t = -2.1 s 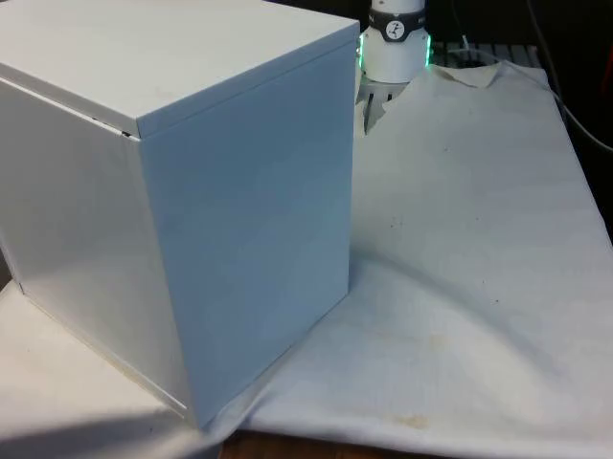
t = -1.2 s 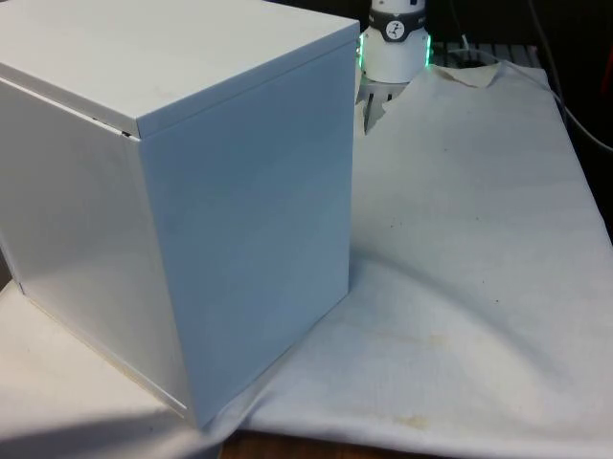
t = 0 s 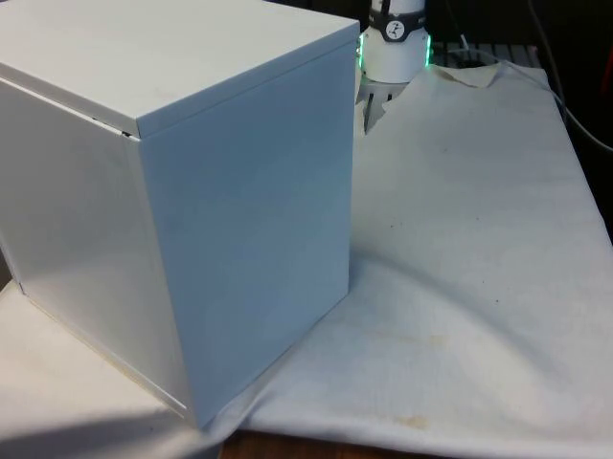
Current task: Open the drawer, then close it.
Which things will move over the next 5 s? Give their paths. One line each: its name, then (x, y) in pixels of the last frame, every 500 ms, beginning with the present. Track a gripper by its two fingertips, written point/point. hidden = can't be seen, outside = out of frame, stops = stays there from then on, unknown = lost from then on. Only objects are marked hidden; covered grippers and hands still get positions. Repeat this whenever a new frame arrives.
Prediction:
robot gripper: (385, 13)/(347, 2) (379, 5)/(340, 0) (374, 3)/(335, 0) (367, 10)/(329, 1) (356, 15)/(318, 3) (344, 21)/(306, 8) (331, 26)/(293, 13) (326, 28)/(288, 15) (323, 29)/(285, 15) (321, 29)/(284, 16) (315, 30)/(284, 18)

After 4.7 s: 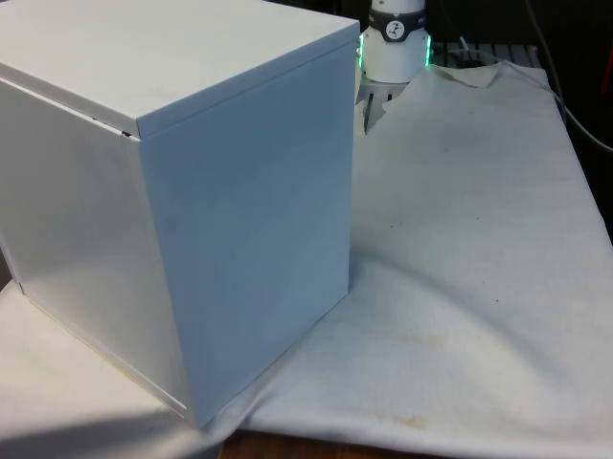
white drawer: hidden hidden hidden hidden hidden hidden (241, 55) (265, 47) (280, 42) (296, 36) (312, 31)
robot gripper: (320, 30)/(284, 16) (311, 30)/(285, 20) (303, 30)/(287, 24) (294, 30)/(288, 27) (293, 30)/(288, 28) (293, 30)/(288, 28) (302, 27)/(297, 25) (323, 23)/(318, 21) (336, 19)/(331, 17) (351, 13)/(346, 12) (366, 8)/(361, 6)

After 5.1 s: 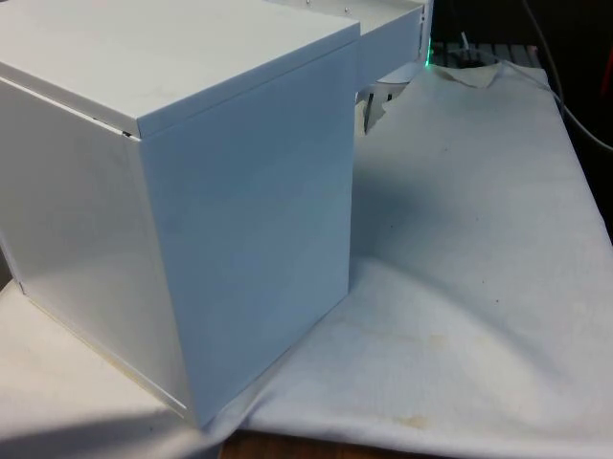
white drawer: (315, 30) (324, 27) (323, 54) stops
robot gripper: (369, 7)/(364, 5) (379, 4)/(371, 1) outside outside (387, 45)/(355, 31) (393, 58)/(363, 47) (386, 62)/(356, 51) (372, 63)/(344, 52) (360, 61)/(333, 48) (350, 58)/(324, 46) (344, 56)/(318, 44)

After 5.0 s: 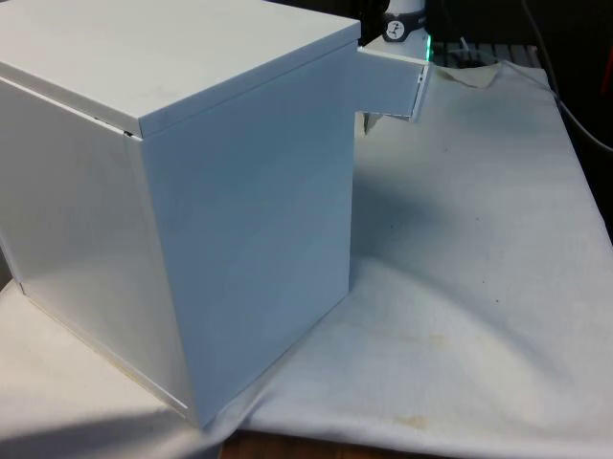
white drawer: (325, 58) (323, 57) (316, 55) (308, 54) (293, 53) (276, 52) (260, 53) (247, 57) hidden hidden hidden
robot gripper: (344, 56)/(318, 44) (338, 54)/(312, 41) (333, 50)/(307, 37) (328, 46)/(302, 33) (320, 43)/(295, 30) (314, 40)/(288, 27) (307, 38)/(281, 26) (301, 39)/(275, 27) (294, 41)/(269, 28) (289, 43)/(263, 31) (294, 40)/(269, 28)

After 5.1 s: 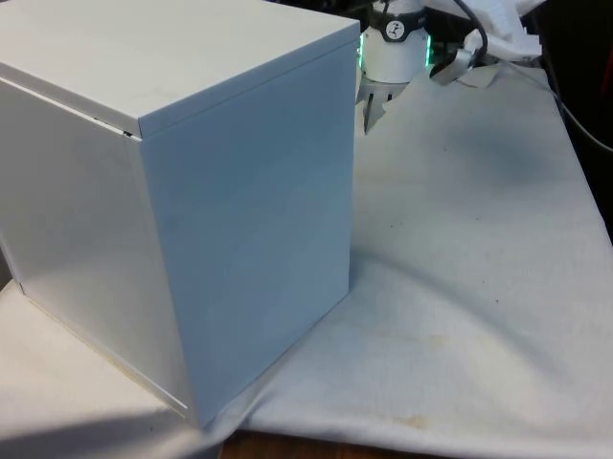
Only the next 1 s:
robot gripper: (296, 39)/(270, 27) (308, 34)/(282, 22) (320, 31)/(294, 18)

